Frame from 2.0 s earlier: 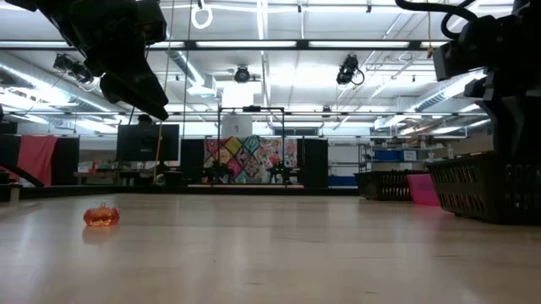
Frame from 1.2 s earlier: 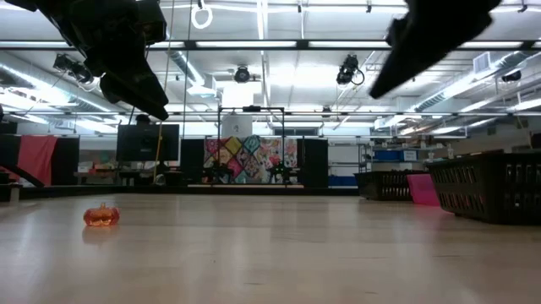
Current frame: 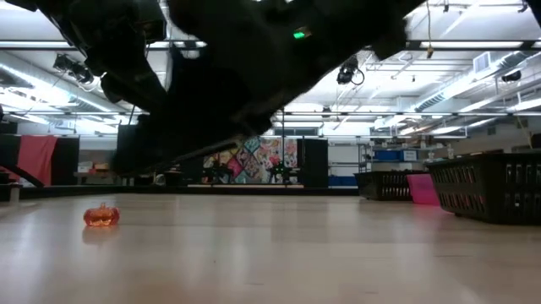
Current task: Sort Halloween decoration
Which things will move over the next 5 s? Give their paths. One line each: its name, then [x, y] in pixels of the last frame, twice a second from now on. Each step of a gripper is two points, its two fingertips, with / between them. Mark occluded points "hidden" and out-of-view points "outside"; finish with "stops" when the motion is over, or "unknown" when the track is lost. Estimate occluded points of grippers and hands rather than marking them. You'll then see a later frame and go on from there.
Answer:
orange translucent mini pumpkin: [101, 215] [101, 215] [101, 215] [108, 216] [141, 214] [167, 212] hidden hidden hidden hidden hidden
robot's right gripper: [124, 166]/[146, 167] [83, 173]/[113, 171] [79, 224]/[106, 215] [92, 235]/[105, 229] [133, 218]/[142, 213] [171, 222]/[178, 214] [260, 182]/[261, 172] [352, 168]/[352, 157] [386, 137]/[385, 126] [428, 129]/[429, 122] [456, 168]/[460, 164]

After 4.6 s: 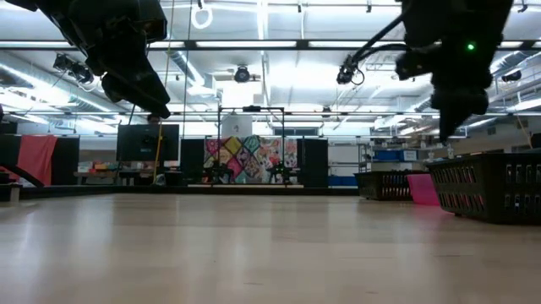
robot's left gripper: [167, 112]/[167, 103] [167, 113]/[167, 103] [167, 112]/[168, 103] [167, 112]/[168, 103] [168, 112]/[167, 103] [169, 112]/[169, 103] [170, 111]/[170, 102] [170, 111]/[169, 103] [170, 111]/[169, 103] [194, 78]/[189, 71] [185, 96]/[181, 91]
robot's right gripper: [441, 137]/[442, 131] [455, 171]/[460, 167] [450, 175]/[456, 169] [446, 172]/[452, 166] [405, 106]/[410, 108] [399, 74]/[401, 83] [404, 75]/[406, 85] [415, 74]/[418, 83] [421, 80]/[423, 89] [410, 83]/[410, 93] [410, 84]/[410, 93]

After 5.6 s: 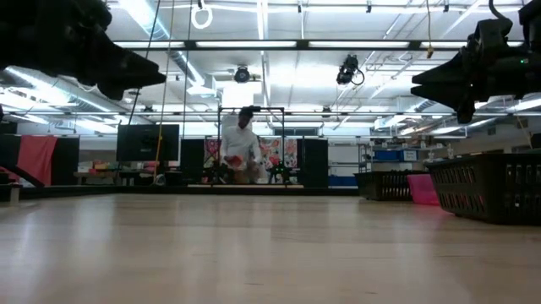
robot's left gripper: [162, 77]/[158, 71] [151, 87]/[146, 80] [145, 112]/[140, 107] [144, 116]/[139, 111] stops

